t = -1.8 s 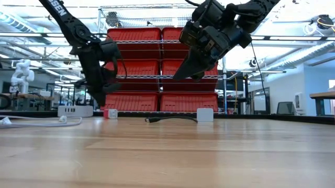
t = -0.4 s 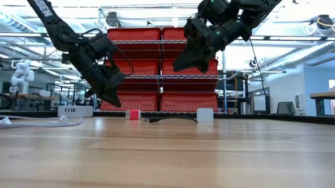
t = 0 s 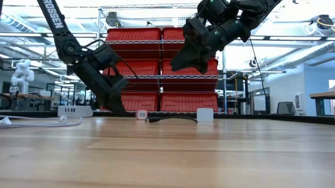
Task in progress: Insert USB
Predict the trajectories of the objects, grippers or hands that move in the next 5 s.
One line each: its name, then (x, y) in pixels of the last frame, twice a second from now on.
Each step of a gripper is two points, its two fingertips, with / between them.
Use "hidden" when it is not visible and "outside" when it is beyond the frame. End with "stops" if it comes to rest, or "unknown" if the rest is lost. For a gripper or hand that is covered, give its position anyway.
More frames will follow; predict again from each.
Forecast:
red and white USB charger: (141, 115) (142, 115) (142, 115) (140, 115) (139, 115) (139, 115) (137, 115) (132, 114) (132, 114) (132, 114) (126, 114)
robot's left gripper: (126, 115)/(126, 115) (134, 107)/(134, 107) (121, 91)/(121, 91) (115, 97)/(115, 97) stops
robot's right gripper: (170, 64)/(172, 69) (161, 81)/(166, 86) (141, 100)/(153, 102) (136, 111)/(150, 111) (137, 109)/(152, 112) (133, 101)/(149, 104) (136, 104)/(152, 106) (129, 117)/(145, 117) (133, 100)/(133, 100) (121, 102)/(133, 104) (121, 107)/(133, 108)

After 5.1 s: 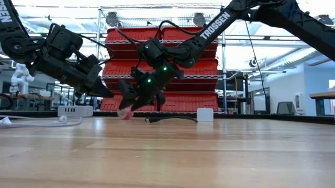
red and white USB charger: (125, 113) (111, 114) (121, 115) (132, 115) (135, 115) (136, 115) (138, 115) (137, 115) (131, 115) (129, 115) (127, 115)
robot's left gripper: (114, 96)/(114, 96) (106, 104)/(106, 104) (111, 112)/(111, 112) (123, 110)/(123, 110) (118, 114)/(118, 114) stops
robot's right gripper: (119, 108)/(130, 110) (108, 100)/(117, 103) (134, 84)/(141, 85) (146, 102)/(152, 103) (143, 104)/(149, 105) (134, 99)/(149, 102) (134, 110)/(149, 111) (135, 116)/(145, 116) (127, 104)/(139, 107) (124, 106)/(138, 108) (124, 115)/(134, 115)

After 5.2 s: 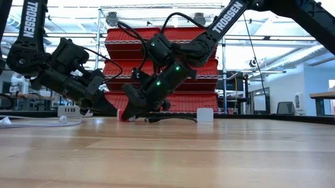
red and white USB charger: (126, 115) (147, 88) (202, 82) (205, 91) (210, 97) (183, 89) (168, 85) (167, 84) (164, 81) (163, 79) (166, 75)
robot's left gripper: (118, 114)/(118, 114) (118, 113)/(118, 113) (119, 113)/(119, 113) (119, 113)/(119, 113) (119, 114)/(119, 114) (133, 88)/(133, 88) (154, 76)/(154, 77) (162, 75)/(165, 83) (161, 74)/(165, 83) (161, 76)/(163, 82) (166, 78)/(168, 80)
robot's right gripper: (123, 118)/(132, 118) (149, 90)/(153, 91) (203, 78)/(209, 81) (203, 89)/(210, 93) (208, 95)/(215, 98) (191, 91)/(196, 95) (168, 81)/(172, 86) (166, 80)/(170, 85) (162, 76)/(166, 81) (161, 74)/(165, 80) (171, 53)/(175, 63)

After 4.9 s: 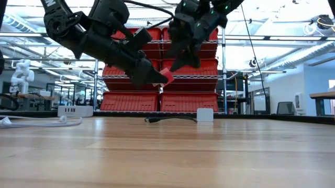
red and white USB charger: (164, 78) (174, 63) (173, 52) (172, 43) (176, 48) (176, 48) (175, 38) (173, 34) (173, 33) (172, 34) (177, 44)
robot's left gripper: (164, 77)/(167, 81) (175, 66)/(177, 64) (175, 54)/(174, 50) (174, 46)/(172, 41) (178, 52)/(176, 46) (178, 50)/(176, 45) (177, 41)/(175, 35) (177, 36)/(174, 30) (176, 35)/(174, 29) (177, 38)/(174, 30) (179, 47)/(176, 38)
robot's right gripper: (166, 57)/(171, 69) (189, 54)/(191, 61) (187, 58)/(188, 63) (182, 38)/(183, 47) (173, 37)/(174, 47) (174, 44)/(175, 48) (183, 32)/(184, 42) (175, 23)/(177, 34) (175, 28)/(176, 32) (176, 29)/(177, 33) (178, 38)/(179, 40)

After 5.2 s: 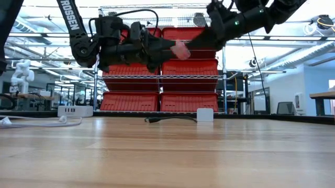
red and white USB charger: (180, 50) (178, 113) (164, 114) (164, 114) (164, 114) (165, 114) (168, 115) (171, 115) (173, 115) stops
robot's left gripper: (178, 52)/(175, 43) (176, 60)/(174, 52) (163, 90)/(165, 87) (156, 92)/(157, 92) (151, 113)/(151, 113) (156, 110)/(156, 110) (151, 118)/(151, 118) (161, 113)/(161, 113) (170, 108)/(170, 108) (159, 84)/(159, 84) (150, 83)/(150, 83)
robot's right gripper: (186, 47)/(187, 48) (196, 63)/(196, 63) (198, 69)/(199, 69) (197, 69)/(197, 70) (196, 69)/(197, 69) (196, 69)/(196, 69) (196, 68)/(196, 69) (196, 68)/(196, 69) (194, 73)/(196, 75) (176, 90)/(185, 95) (164, 107)/(177, 107)

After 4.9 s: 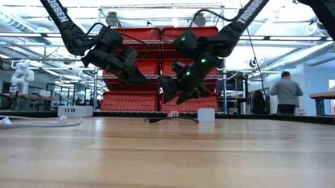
red and white USB charger: (173, 115) (174, 115) (173, 89) (170, 73) (167, 71) (167, 70) (167, 68) (169, 57) (174, 45) (179, 34) (179, 30)
robot's left gripper: (150, 83)/(150, 83) (150, 83)/(150, 83) (151, 79)/(151, 79) (160, 72)/(159, 67) (163, 73)/(162, 68) (164, 71)/(163, 68) (164, 70)/(163, 67) (166, 59)/(166, 55) (173, 41)/(171, 35) (179, 36)/(177, 29) (180, 31)/(178, 24)
robot's right gripper: (164, 102)/(177, 104) (169, 114)/(176, 114) (171, 86)/(174, 87) (167, 69)/(169, 71) (165, 67)/(167, 69) (165, 66)/(166, 69) (167, 48)/(171, 55) (194, 57)/(198, 60) (193, 32)/(194, 37) (182, 21)/(186, 32) (180, 17)/(185, 30)

